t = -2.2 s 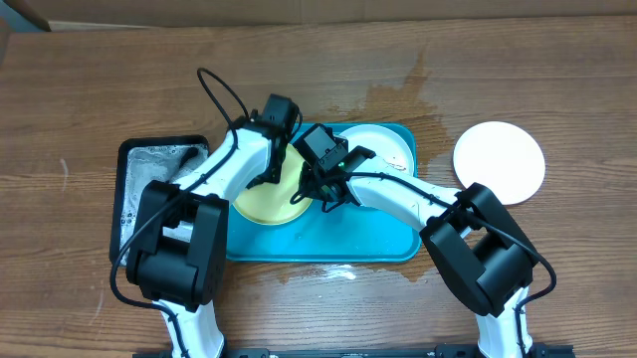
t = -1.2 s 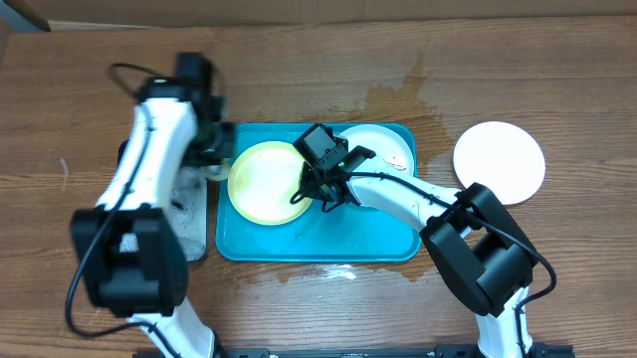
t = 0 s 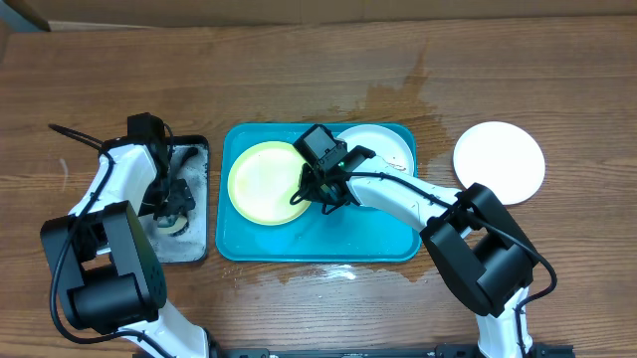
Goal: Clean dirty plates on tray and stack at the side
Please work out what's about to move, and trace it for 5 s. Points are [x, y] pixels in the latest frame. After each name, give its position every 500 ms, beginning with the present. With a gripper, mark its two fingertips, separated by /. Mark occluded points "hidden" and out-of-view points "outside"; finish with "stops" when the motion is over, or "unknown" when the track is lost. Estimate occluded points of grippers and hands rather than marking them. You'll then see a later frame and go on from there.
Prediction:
yellow plate: [270, 183] [270, 183] [274, 183] [280, 183] [276, 177] [265, 168] [251, 158] [220, 153] [202, 144] [181, 124] [157, 124]
robot's left gripper: [129, 224]/[176, 211] [125, 223]/[172, 211] [140, 222]/[180, 199] [135, 218]/[174, 192] stops
robot's right gripper: [313, 191]/[321, 193] [316, 190]/[322, 191] [316, 190]/[317, 190] [329, 187]/[329, 187] [322, 168]/[322, 168] [312, 163]/[312, 163] [299, 149]/[299, 149] [264, 146]/[264, 146] [251, 140]/[251, 140] [233, 122]/[233, 122] [212, 113]/[212, 113]

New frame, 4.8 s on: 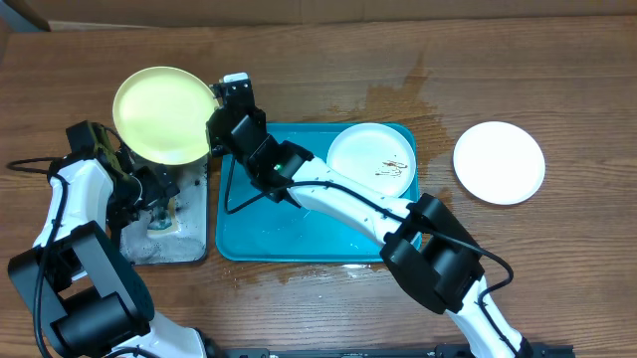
yellow plate: [165, 115] [145, 137] [140, 137] [233, 115] [326, 93] [419, 72] [511, 122] [522, 139] [514, 148] [504, 157] [501, 161]
robot's right gripper: [220, 112]/[220, 112] [193, 117]/[193, 117] [184, 112]/[184, 112] [210, 111]/[210, 111] [289, 81]/[289, 81] [469, 88]/[469, 88] [565, 142]/[565, 142] [569, 160]/[569, 160] [543, 171]/[551, 176] [464, 128]/[479, 135] [332, 170]/[340, 168]

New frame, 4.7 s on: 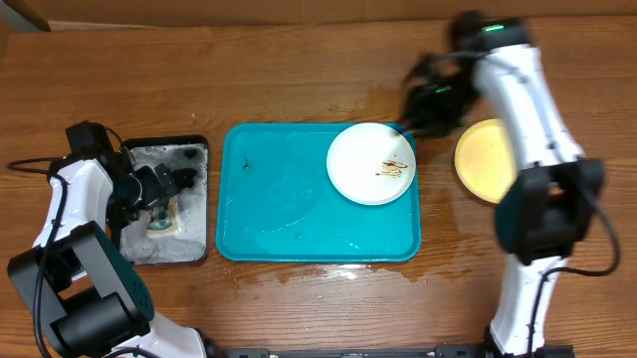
white plate with brown stain: [371, 163] [369, 165] [367, 167] [342, 176] [329, 180] [329, 180] [329, 180] [324, 175] [321, 172] [312, 181] [304, 190]
robot's right gripper: [389, 138]/[404, 140] [327, 172]/[333, 170] [338, 182]/[339, 182] [265, 167]/[270, 169] [373, 136]/[387, 139] [376, 146]/[387, 141] [350, 144]/[360, 136] [359, 152]/[359, 152] [366, 175]/[366, 175] [346, 212]/[346, 212] [342, 184]/[372, 193]

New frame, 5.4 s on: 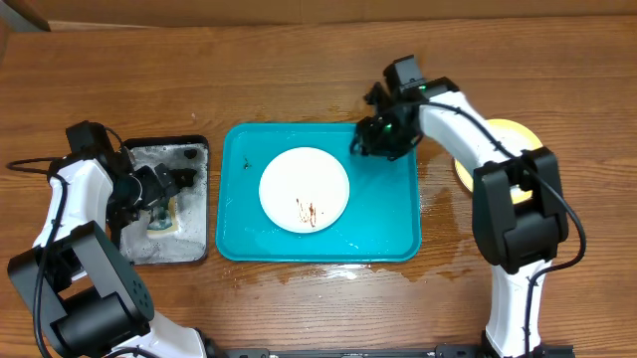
white plate with brown stain: [304, 190] [304, 190] [304, 190] [326, 169] [320, 177] [310, 188] [310, 188] [311, 182] [319, 177] [327, 173] [334, 170]
robot's left gripper: [135, 218]/[174, 192] [135, 218]/[174, 192] [135, 218]/[174, 192] [135, 218]/[174, 192] [135, 218]/[174, 192] [135, 218]/[174, 192] [135, 218]/[174, 192] [135, 218]/[174, 192] [135, 218]/[174, 192] [133, 211]/[172, 185] [155, 202]/[186, 182]
robot's right gripper: [351, 153]/[370, 152] [324, 155]/[342, 144] [327, 165]/[338, 159] [374, 157]/[374, 157] [348, 205]/[355, 208] [344, 158]/[362, 158] [345, 168]/[354, 166] [353, 171]/[353, 171] [362, 182]/[384, 188] [355, 185]/[386, 189] [353, 182]/[385, 186]

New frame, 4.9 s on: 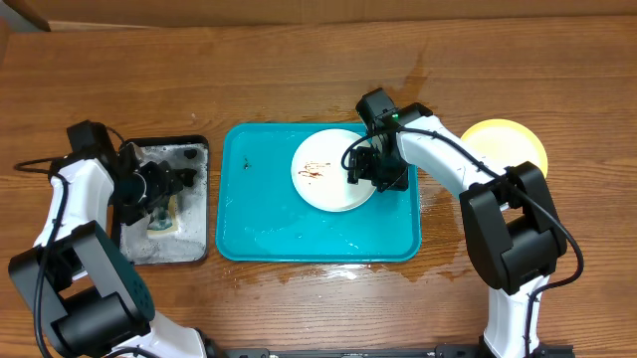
robot's left gripper: [153, 208]/[183, 187] [159, 195]/[196, 186] [140, 203]/[179, 192] [150, 202]/[183, 193] [144, 202]/[182, 191] [150, 208]/[179, 199] [156, 206]/[185, 196] [167, 216]/[181, 211] [159, 216]/[186, 207] [161, 213]/[182, 205] [169, 203]/[170, 202]
robot's right gripper: [354, 182]/[385, 186] [351, 179]/[384, 183] [350, 177]/[383, 181] [349, 175]/[382, 179] [350, 173]/[380, 177] [360, 169]/[372, 171] [354, 165]/[373, 167] [353, 165]/[374, 166] [363, 161]/[371, 161] [369, 167]/[369, 167] [369, 167]/[369, 167]

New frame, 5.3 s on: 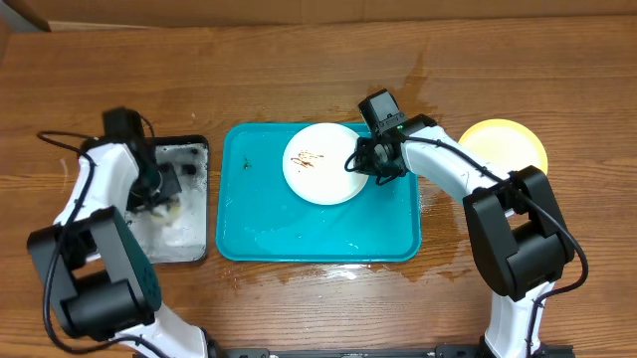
white plate with brown stain: [326, 164] [322, 168] [320, 170] [320, 170] [319, 171] [319, 174] [327, 177] stops
yellow-green sponge: [164, 207] [149, 186] [131, 170] [126, 159] [135, 152] [139, 145] [154, 141] [221, 128] [260, 146] [298, 164] [329, 179]
robot's left gripper: [163, 201]/[164, 201] [138, 170]/[139, 170] [131, 166]/[131, 166] [125, 166]/[125, 166] [136, 147]/[137, 147] [138, 148]/[138, 148] [143, 147]/[143, 147] [247, 121]/[247, 121] [339, 162]/[339, 162] [338, 170]/[338, 170] [335, 172]/[336, 172]
robot's right gripper: [369, 168]/[369, 168] [365, 172]/[366, 172] [358, 175]/[365, 176] [355, 174]/[366, 176] [362, 176]/[362, 177] [360, 170]/[360, 170] [371, 188]/[373, 188] [368, 181]/[368, 181] stops

